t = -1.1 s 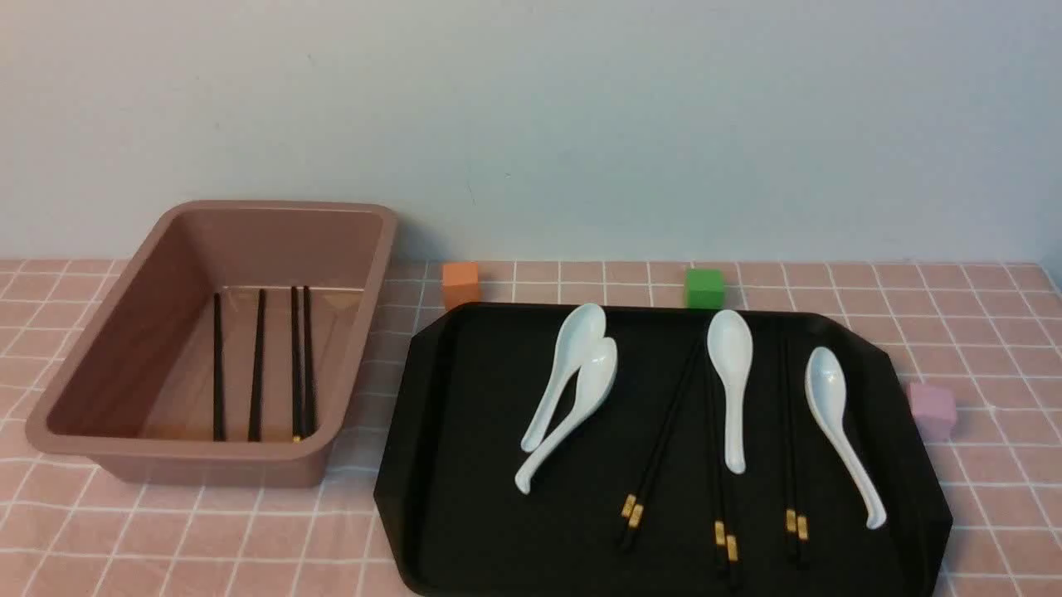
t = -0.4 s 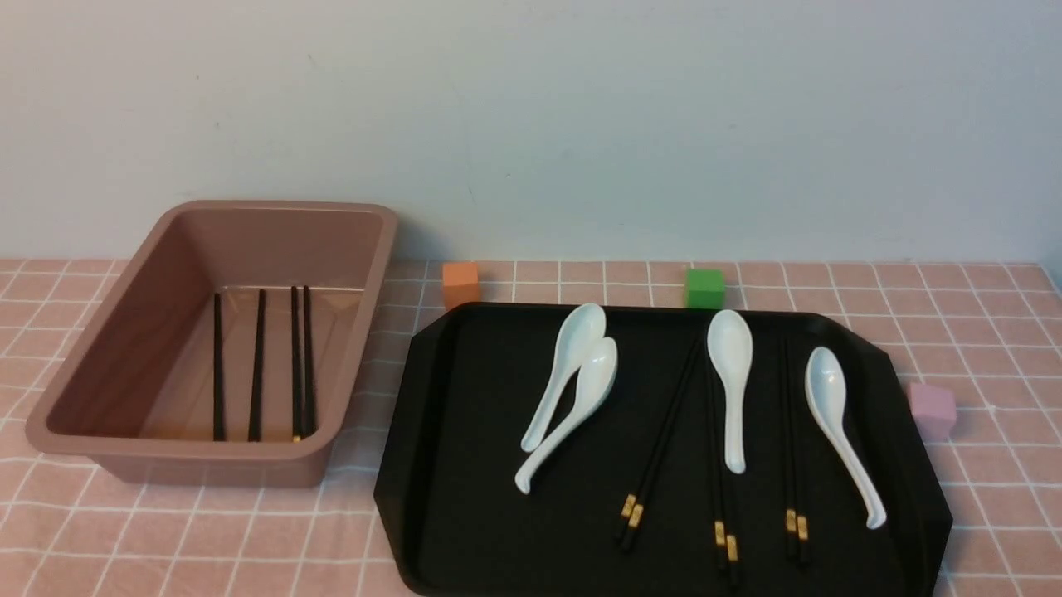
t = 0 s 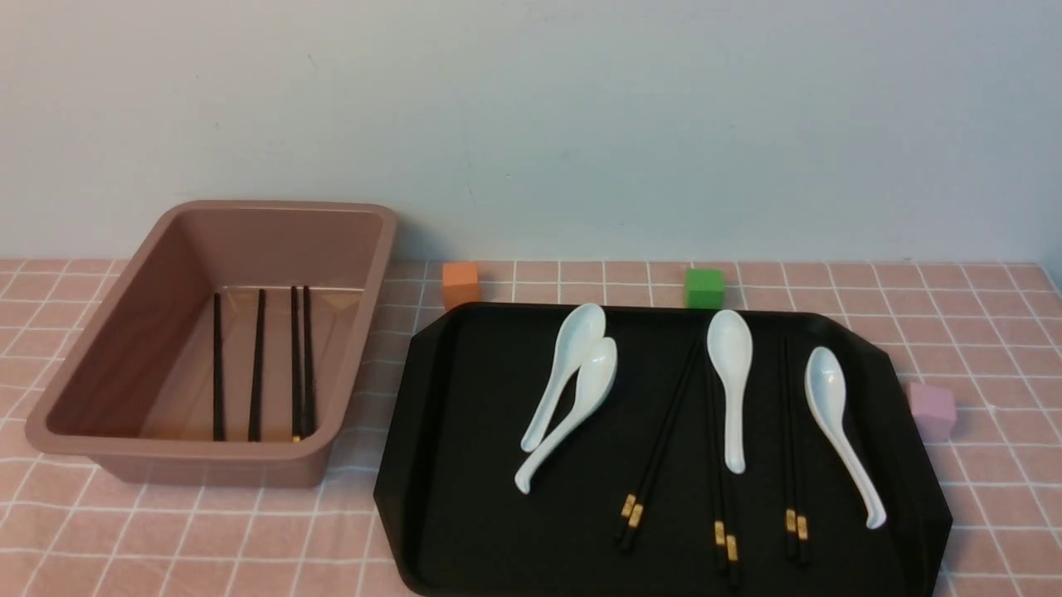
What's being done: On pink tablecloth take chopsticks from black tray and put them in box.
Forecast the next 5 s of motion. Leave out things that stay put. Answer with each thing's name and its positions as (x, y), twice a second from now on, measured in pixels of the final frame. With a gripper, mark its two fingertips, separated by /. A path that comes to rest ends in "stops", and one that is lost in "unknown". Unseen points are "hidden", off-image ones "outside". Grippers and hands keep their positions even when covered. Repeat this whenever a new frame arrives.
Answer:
black chopstick pair with gold bands: (660, 444) (660, 444) (660, 444) (660, 444) (660, 444) (660, 444) (660, 443) (652, 430) (620, 393) (456, 270) (268, 274)
white soup spoon: (732, 376) (732, 376) (732, 376) (732, 376) (732, 376) (733, 376) (737, 376) (765, 378) (795, 386) stops
robot's left gripper: outside (19, 574)/(21, 561) (149, 553)/(149, 553) (536, 512)/(536, 512) (632, 488)/(632, 489) (625, 472)/(667, 495) (607, 483)/(651, 504) (617, 490)/(632, 498) (604, 460)/(621, 467) (414, 339)/(434, 344) (234, 334)/(253, 333)

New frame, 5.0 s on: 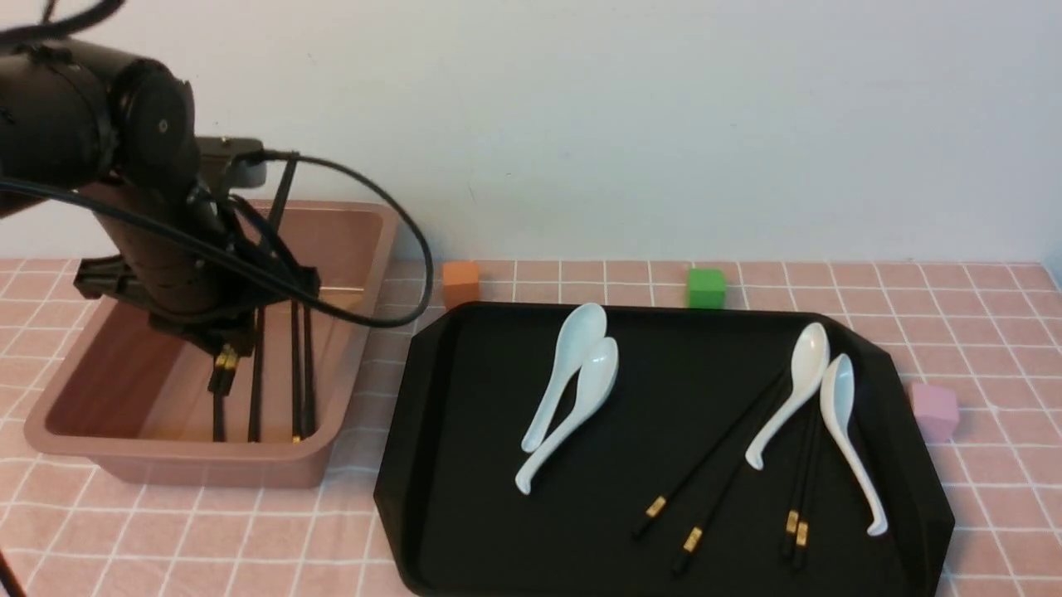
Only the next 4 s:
black chopstick pair with gold bands: (256, 275) (257, 321) (269, 365) stops
robot's left gripper: (231, 338)/(250, 337) (226, 367)/(245, 367) (196, 321)/(244, 318) (71, 298)/(71, 298) (7, 500)/(7, 500) (7, 522)/(7, 522) outside outside outside

